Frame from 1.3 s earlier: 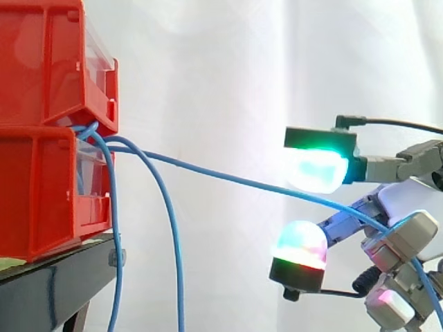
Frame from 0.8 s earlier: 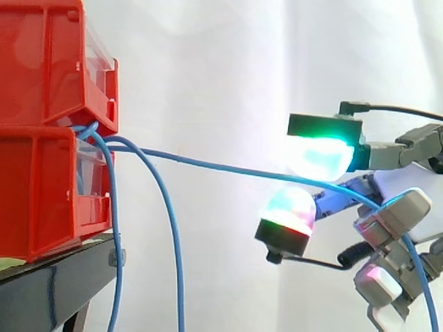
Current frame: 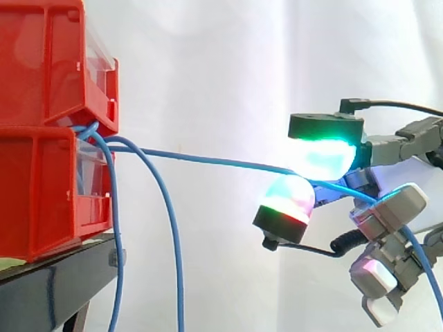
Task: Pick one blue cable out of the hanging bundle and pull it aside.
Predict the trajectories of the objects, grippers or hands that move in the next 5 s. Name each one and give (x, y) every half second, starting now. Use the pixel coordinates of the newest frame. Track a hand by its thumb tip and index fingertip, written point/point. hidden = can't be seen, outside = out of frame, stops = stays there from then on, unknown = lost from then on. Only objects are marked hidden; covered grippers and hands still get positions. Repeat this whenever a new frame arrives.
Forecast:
blue cable: (298, 174) (288, 191) (282, 196) (277, 205) (276, 213) (275, 211) (275, 216) (274, 222) stops
robot hand with glowing fingertips: (294, 178)/(318, 176) (313, 203)/(334, 200) (348, 220)/(369, 218) (374, 243)/(395, 243) (379, 260)/(401, 263) (375, 260)/(399, 265) (378, 267)/(402, 273) (380, 274)/(405, 281) (381, 279)/(407, 286) stops

